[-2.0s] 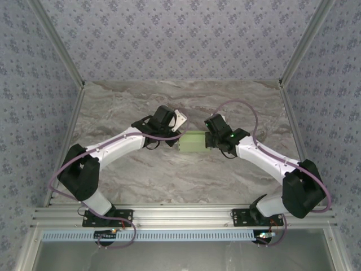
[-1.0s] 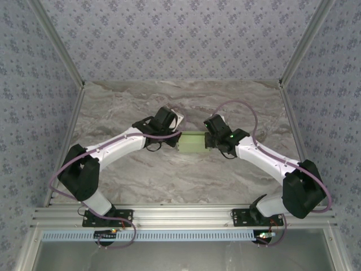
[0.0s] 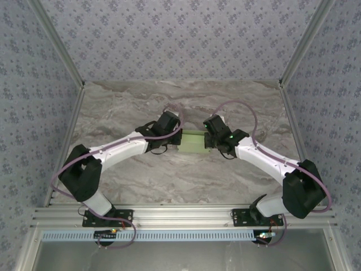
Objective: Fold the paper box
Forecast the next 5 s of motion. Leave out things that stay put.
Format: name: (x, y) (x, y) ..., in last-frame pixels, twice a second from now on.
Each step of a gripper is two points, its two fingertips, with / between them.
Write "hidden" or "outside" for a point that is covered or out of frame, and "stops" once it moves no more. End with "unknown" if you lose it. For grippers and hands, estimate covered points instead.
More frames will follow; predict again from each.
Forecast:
robot's left gripper: (178, 135)/(178, 135) (177, 138)/(177, 138) (174, 139)/(179, 140) (167, 134)/(176, 134) (175, 133)/(183, 132) (176, 135)/(183, 134) (177, 136)/(183, 136) (177, 137)/(183, 136) (176, 137)/(183, 137) (176, 137)/(183, 137) (174, 140)/(182, 140)
robot's right gripper: (212, 138)/(213, 138) (212, 139)/(212, 139) (212, 139)/(212, 139) (212, 139)/(213, 139) (212, 139)/(213, 139) (213, 140)/(213, 140) (212, 140)/(213, 140) (210, 138)/(214, 137) (212, 130)/(219, 130) (211, 135)/(216, 136) (210, 136)/(214, 137)

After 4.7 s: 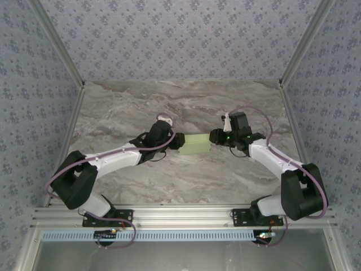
light green paper box: (195, 144) (194, 143) (193, 143) (193, 142) (193, 141) (192, 142) (193, 146) (197, 150) (200, 152) (202, 150) (197, 147)
robot's left gripper: (176, 138)/(183, 138) (173, 140)/(182, 141) (176, 141)/(181, 141) (177, 138)/(180, 138) (178, 135)/(180, 135) (176, 135)/(180, 135) (174, 141)/(179, 141) (172, 151)/(177, 152) (173, 154)/(180, 156) (187, 165)/(195, 166) (171, 150)/(180, 149)
robot's right gripper: (211, 137)/(215, 138) (210, 136)/(214, 137) (208, 135)/(212, 135) (208, 136)/(209, 136) (207, 136)/(209, 136) (207, 136)/(209, 136) (206, 145)/(208, 145) (204, 155)/(207, 154) (205, 156)/(211, 154) (211, 139)/(221, 139) (203, 159)/(212, 160)

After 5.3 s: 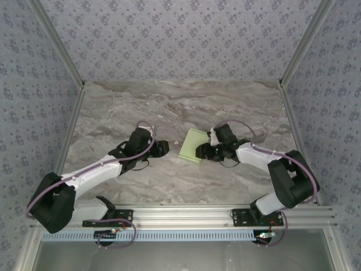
light green paper box: (194, 145) (181, 135) (175, 131) (175, 130) (177, 129) (181, 124) (183, 121) stops
robot's left gripper: (159, 146)/(168, 145) (154, 146)/(163, 144) (157, 148)/(166, 146) (159, 145)/(167, 142) (161, 134)/(168, 131) (165, 127)/(172, 125) (165, 122)/(173, 119) (138, 116)/(151, 114) (95, 137)/(115, 130) (98, 140)/(117, 136) (104, 131)/(123, 130)
robot's right gripper: (196, 154)/(204, 156) (184, 139)/(191, 141) (178, 133)/(185, 136) (182, 134)/(189, 137) (191, 129)/(199, 130) (193, 122)/(199, 123) (196, 117)/(203, 118) (219, 111)/(234, 110) (250, 135)/(271, 140) (243, 133)/(263, 136) (242, 130)/(261, 131)

